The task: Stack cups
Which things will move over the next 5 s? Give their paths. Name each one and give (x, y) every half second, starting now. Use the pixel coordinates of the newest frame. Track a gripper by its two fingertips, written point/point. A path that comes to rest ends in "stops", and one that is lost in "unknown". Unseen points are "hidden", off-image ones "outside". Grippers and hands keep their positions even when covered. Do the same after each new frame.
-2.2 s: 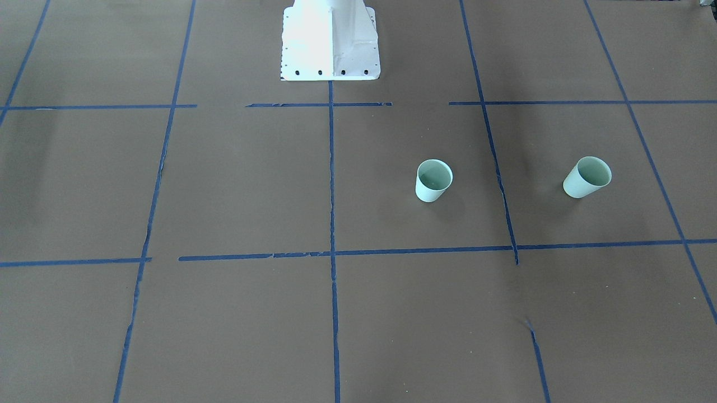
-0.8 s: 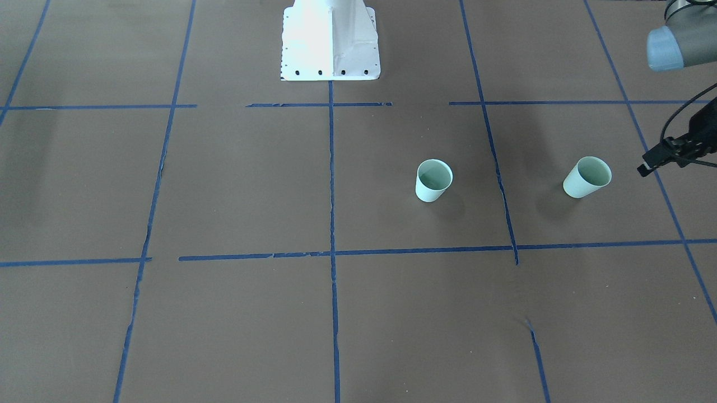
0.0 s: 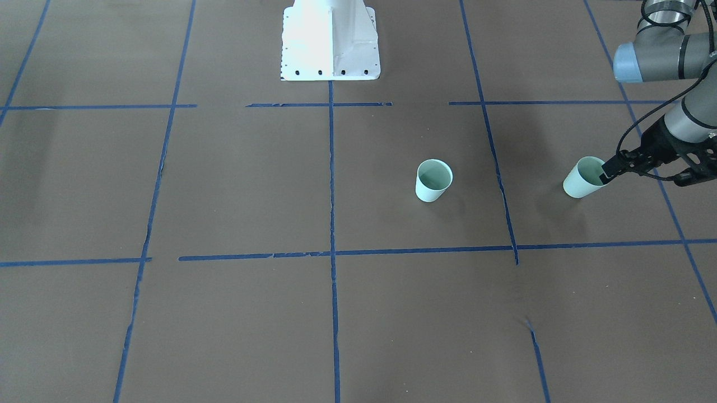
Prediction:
mint green cup: (587, 177) (587, 177) (587, 177) (587, 177) (587, 174) (587, 160) (636, 141) (631, 127) (571, 131) (504, 149) (456, 162)
robot's left gripper: (636, 174)/(603, 181) (628, 171)/(594, 178) (621, 170)/(587, 175) (616, 171)/(583, 176) (601, 174)/(586, 176) (598, 156)/(596, 156) (652, 137)/(651, 137) (647, 122)/(645, 122) (525, 135)/(524, 136) (477, 153)/(476, 153) (465, 161)/(464, 162)

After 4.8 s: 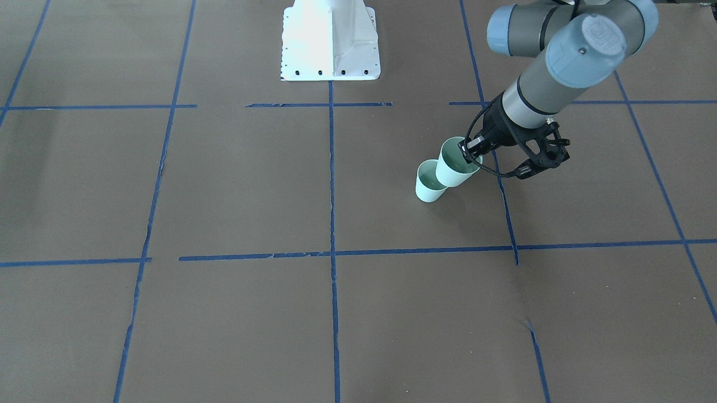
mint green cup: (458, 161) (452, 163) (446, 164) (442, 167) (438, 172) (435, 176) stops
robot's left gripper: (469, 159)/(467, 160) (456, 165)/(455, 165) (454, 163)/(453, 163) (454, 162)/(453, 163) (454, 161)/(452, 162) (469, 153)/(439, 163) (487, 148)/(451, 160) (553, 157)/(516, 168) (643, 165)/(601, 170) outside/(699, 143) outside

